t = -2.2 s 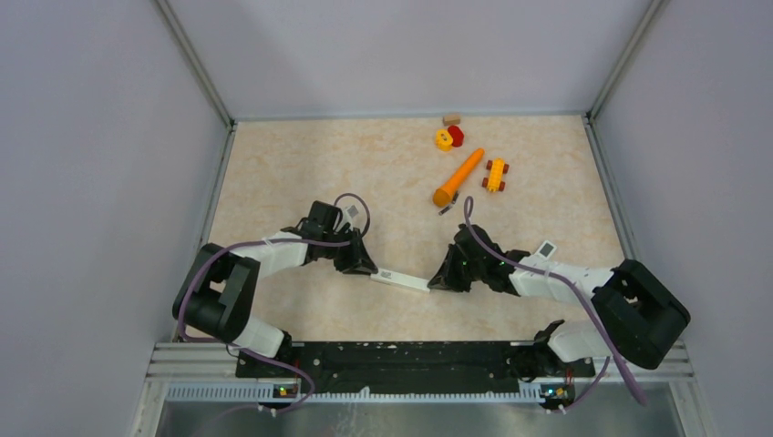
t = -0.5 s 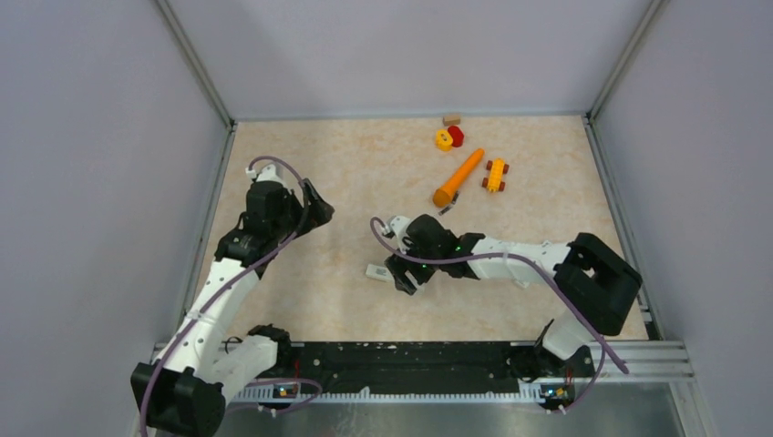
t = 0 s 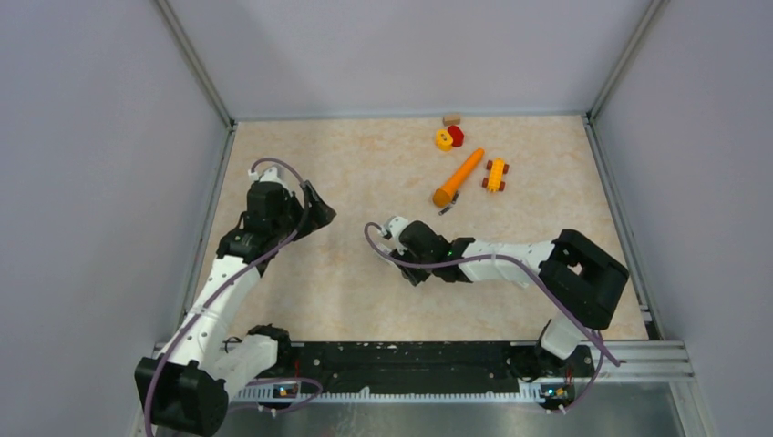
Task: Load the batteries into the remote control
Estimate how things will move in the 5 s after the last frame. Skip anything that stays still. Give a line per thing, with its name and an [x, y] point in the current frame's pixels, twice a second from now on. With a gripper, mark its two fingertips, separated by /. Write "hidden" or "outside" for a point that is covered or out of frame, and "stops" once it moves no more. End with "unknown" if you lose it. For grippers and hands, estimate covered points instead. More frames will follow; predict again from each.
white remote with display: [535, 264] [535, 264] hidden hidden [535, 264] [535, 264] [501, 246] [439, 212] [392, 200] [372, 204] [371, 208]
robot's left gripper: [304, 227]/[333, 212] [309, 231]/[337, 217] [310, 232]/[338, 218] [303, 230]/[331, 215] [302, 230]/[331, 216] [304, 231]/[333, 218] [306, 231]/[334, 218] [324, 221]/[348, 210] [359, 190]/[368, 192] [370, 189]/[372, 187] [367, 195]/[371, 191]
robot's right gripper: [405, 274]/[412, 266] [397, 218]/[406, 214] [384, 210]/[403, 205] [408, 186]/[442, 184] [517, 224]/[548, 245] [524, 254]/[543, 274] [525, 261]/[534, 269] [439, 206]/[446, 209] [389, 209]/[390, 209] [373, 212]/[372, 213] [368, 210]/[378, 208]

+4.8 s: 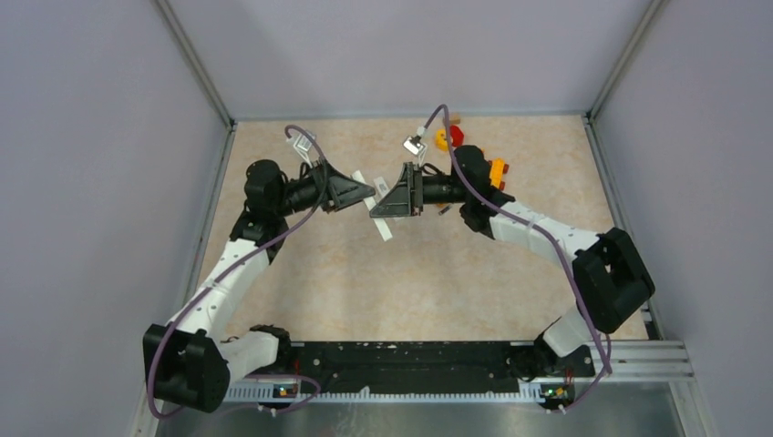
white remote with display: [373, 205] [365, 214] [365, 214] [362, 205] [360, 200] [358, 194] [355, 186] [354, 181] [354, 180] [358, 184] [352, 179]
white battery cover: hidden hidden hidden [373, 223] [373, 219] [373, 213] [372, 202] [373, 196] [373, 196] [379, 203] [379, 199]
robot's left gripper: [371, 192]/[374, 189] [358, 205]/[365, 198] [358, 205]/[364, 197] [346, 196]/[362, 187] [360, 187]/[361, 185] [358, 185]/[358, 185] [354, 179]/[355, 178] [351, 170]/[351, 169] [351, 170]/[351, 168] [355, 174]/[355, 172] [349, 169]/[349, 166]
robot's right gripper: [370, 213]/[373, 214] [357, 228]/[377, 214] [366, 226]/[375, 221] [372, 209]/[375, 207] [367, 204]/[367, 203] [365, 208]/[364, 208] [368, 198]/[373, 200] [360, 182]/[366, 185] [357, 179]/[359, 180] [369, 190]/[370, 191] [368, 184]/[370, 187]

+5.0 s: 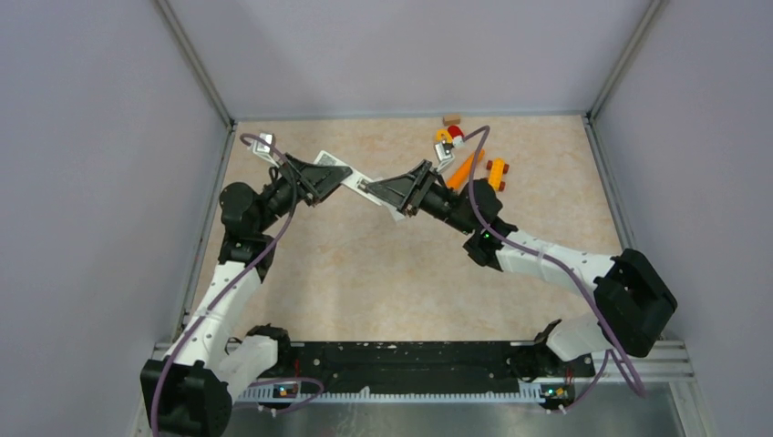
white remote with display: [351, 179] [347, 182] [343, 187] [338, 193] [340, 198] [342, 202] [343, 203] [348, 207] [354, 211] stops
white battery cover: [379, 199] [384, 210] [377, 209] [395, 239] [411, 274] stops
robot's left gripper: [349, 170]/[349, 167] [344, 174]/[346, 173] [337, 179]/[341, 178] [333, 186]/[338, 185] [338, 190]/[342, 190] [338, 194]/[343, 194] [338, 195]/[342, 195] [347, 200]/[350, 199] [355, 203]/[357, 204] stops
robot's right gripper: [368, 185]/[370, 188] [367, 196]/[370, 204] [370, 209]/[371, 210] [391, 243]/[391, 243] [403, 268]/[413, 270] [427, 247]/[443, 249] [435, 214]/[458, 219] [440, 210]/[460, 215] [450, 211]/[459, 213] [463, 212]/[465, 213] [469, 216]/[470, 216]

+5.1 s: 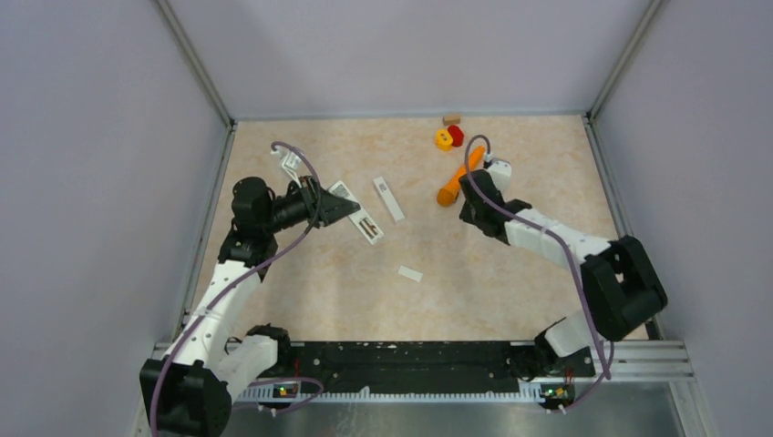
small dark battery: hidden [425, 193] [410, 200] [391, 208] [371, 217] stops
robot's left gripper: [356, 204]/[358, 204] [357, 199]/[359, 199] [359, 196]/[360, 197] [361, 197]/[362, 197] [361, 195]/[361, 194] [360, 194]/[360, 193] stops
robot's right gripper: [470, 210]/[471, 211] [435, 192]/[436, 192] [396, 219]/[397, 218] [379, 215]/[379, 215] [374, 220]/[374, 219] [371, 217]/[371, 216] [368, 217]/[371, 213] [368, 214]/[371, 210] [364, 214]/[372, 205] [367, 208]/[391, 191] [377, 196]/[398, 202]

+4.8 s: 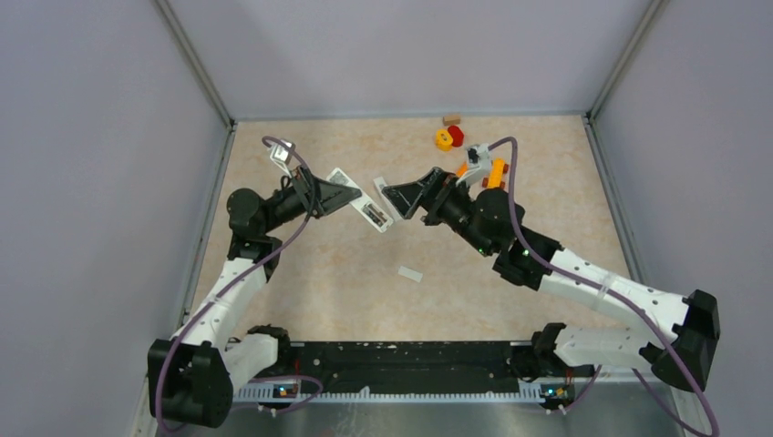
robot's right gripper: [385, 189]/[410, 191] [365, 201]/[381, 210] [360, 205]/[372, 212] [360, 202]/[369, 208] [361, 203]/[364, 206] [364, 202]/[372, 207] [432, 186]/[449, 193] [457, 205]/[471, 209] [460, 198]/[466, 200] stops

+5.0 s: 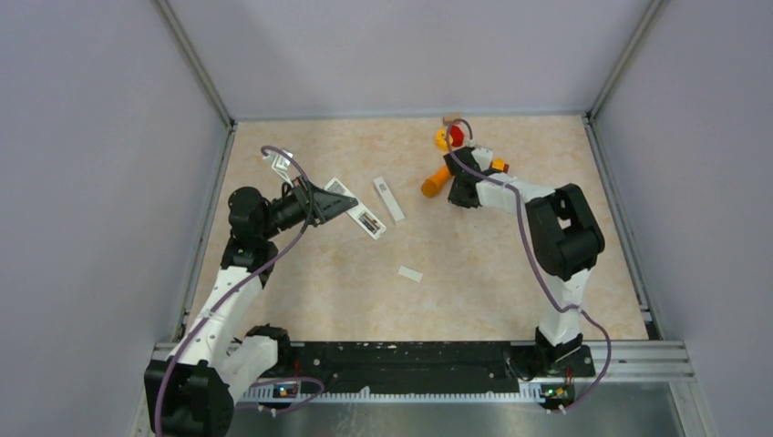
robot's right gripper: [460, 201]/[461, 201] [466, 230]/[467, 231] [458, 230]/[469, 237] [459, 217]/[469, 211] [465, 242]/[469, 232] [464, 240]/[466, 230] [460, 237]/[461, 226] [462, 238]/[464, 227] [462, 241]/[465, 228] [459, 239]/[462, 228] [461, 234]/[465, 225]

